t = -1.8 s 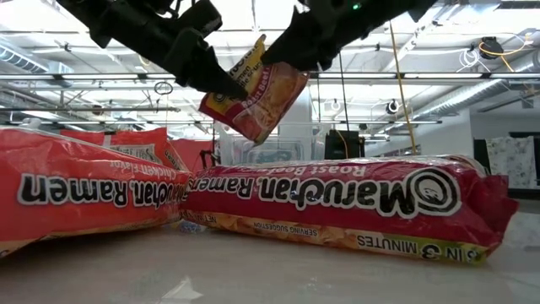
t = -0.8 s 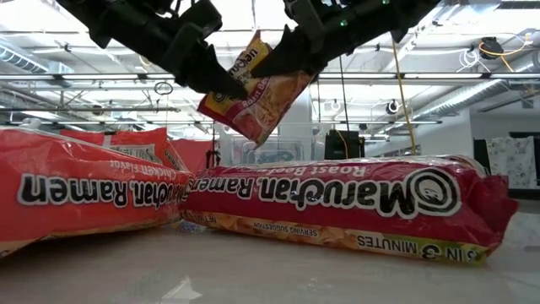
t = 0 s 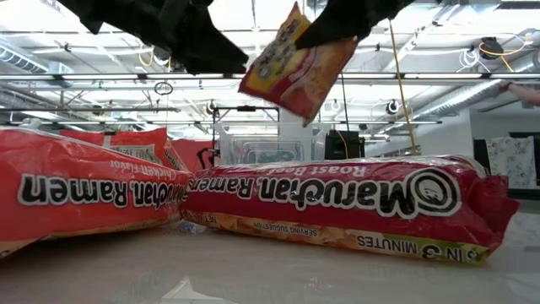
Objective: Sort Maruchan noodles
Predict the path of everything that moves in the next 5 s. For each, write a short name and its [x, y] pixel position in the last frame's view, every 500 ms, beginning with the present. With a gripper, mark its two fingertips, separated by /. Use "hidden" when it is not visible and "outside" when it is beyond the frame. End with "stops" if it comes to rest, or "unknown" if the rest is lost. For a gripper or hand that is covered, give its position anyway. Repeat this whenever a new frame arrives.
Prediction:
dark red roast beef ramen packet: [298, 66] [408, 19] hidden hidden hidden hidden hidden hidden hidden hidden hidden
robot's left gripper: [244, 72]/[245, 62] [236, 84]/[236, 77] [236, 84]/[236, 77] [234, 87]/[234, 80] [234, 87]/[234, 80] [235, 87]/[234, 80] [235, 87]/[234, 80] [235, 87]/[235, 80] [235, 86]/[235, 79] [235, 86]/[236, 80] [232, 90]/[234, 87]
robot's right gripper: [299, 42]/[299, 49] outside outside outside outside outside outside outside [404, 27]/[394, 50] [331, 50]/[332, 58] [328, 111]/[329, 115]

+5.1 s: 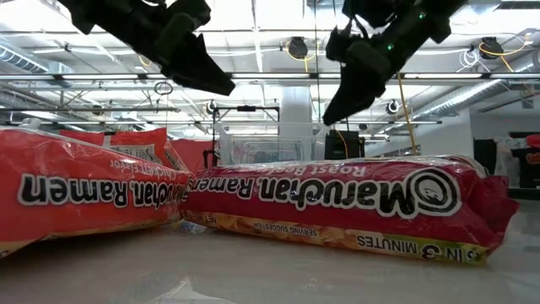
robot's left gripper: [230, 93]/[232, 89] [220, 106]/[223, 102] [209, 117]/[209, 113] [197, 127]/[198, 124] [195, 126]/[195, 123] [196, 125]/[196, 123] [190, 130]/[190, 127] [185, 136]/[188, 135] [194, 124]/[197, 127] [195, 137]/[200, 146] [199, 155]/[203, 168]
robot's right gripper: [325, 117]/[326, 121] [314, 138]/[318, 142] [279, 143]/[284, 148] [261, 166]/[267, 168] [252, 197]/[262, 194] [251, 194]/[256, 192] [252, 185]/[252, 185] [252, 155]/[252, 155] [248, 150]/[248, 150] stops

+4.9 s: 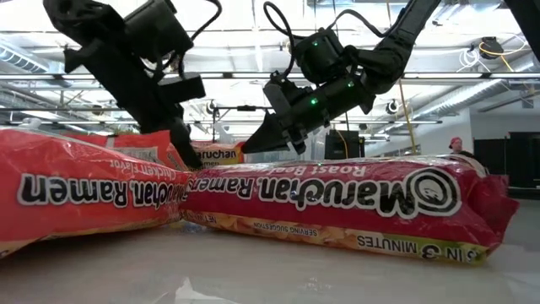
orange chicken ramen packet: [207, 161] [208, 164] [212, 160] [168, 83] [133, 21] hidden hidden hidden hidden hidden hidden
orange ramen packet with barcode: [127, 163] [137, 171] stops
robot's left gripper: [196, 154]/[200, 166] [205, 158]/[209, 169] [205, 158]/[207, 164] [188, 99]/[190, 100] outside outside outside outside outside outside outside
robot's right gripper: [246, 148]/[246, 148] [249, 153]/[249, 153] [253, 128]/[255, 130] [287, 71]/[290, 77] [308, 65]/[308, 72] [320, 90]/[320, 96] [322, 74]/[321, 83] [323, 73]/[322, 82] [315, 62]/[314, 72] [311, 56]/[311, 66] [308, 60]/[309, 69]

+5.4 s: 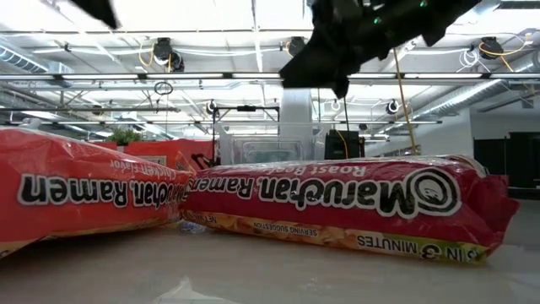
dark red roast beef ramen packet: hidden hidden hidden hidden hidden [392, 178] [392, 177] [379, 166] [357, 143] [333, 108] [331, 71]
robot's left gripper: [120, 30]/[102, 19] [181, 52]/[169, 50] [195, 76]/[184, 73] [178, 64]/[160, 54] [185, 60]/[165, 53] [202, 63]/[190, 59] [214, 55]/[206, 51] [225, 58]/[222, 52] [227, 65]/[226, 59] [227, 72]/[228, 63] [248, 74]/[252, 61]
robot's right gripper: [281, 76]/[284, 84] [273, 81]/[276, 88] [351, 117]/[354, 118] [416, 137]/[409, 135] [452, 167]/[436, 164] [456, 200]/[439, 194] [450, 201]/[441, 199] [412, 147]/[412, 147] [368, 107]/[368, 107] [337, 64]/[337, 64] [329, 28]/[329, 28]

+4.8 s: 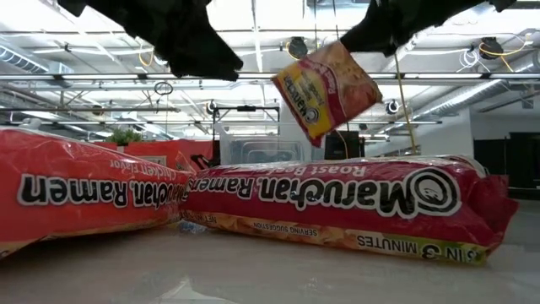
dark red roast beef ramen packet: [327, 91] [335, 41] [343, 0] [348, 0] [349, 6] [345, 34] [341, 62] [323, 99] [307, 112] [305, 114] [299, 121]
robot's left gripper: [238, 76]/[241, 66] [259, 67]/[263, 49] [293, 31]/outside [307, 31]/[318, 1] [323, 13]/outside [325, 10]/outside [330, 23]/[337, 10] [305, 115]/[309, 112] [289, 124]/[292, 122] [286, 129]/[287, 129] [280, 137]/[280, 137]
robot's right gripper: [332, 46]/[332, 46] outside outside outside outside outside outside [372, 9]/[372, 21] [325, 19]/[328, 31] [303, 55]/[304, 64] [307, 60]/[309, 81]

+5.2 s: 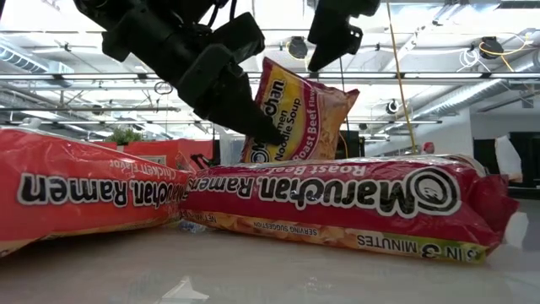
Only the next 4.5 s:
dark red roast beef ramen packet: [296, 124] [296, 122] [295, 128] [298, 123] [309, 110] hidden hidden hidden hidden hidden
robot's left gripper: [277, 140]/[278, 140] [279, 138]/[280, 138] [280, 138]/[280, 137] [282, 132]/[282, 130] [293, 113]/[297, 100] [261, 67]/[260, 39] [252, 64]/[248, 33] [245, 68]/[239, 36] [239, 61]/[229, 22] [230, 53]/[216, 7]
robot's right gripper: [313, 41]/[314, 68] [309, 79]/[308, 95] [309, 119]/[305, 123] [309, 111]/[307, 115] [327, 80]/[325, 88] outside/[407, 12] outside outside outside outside

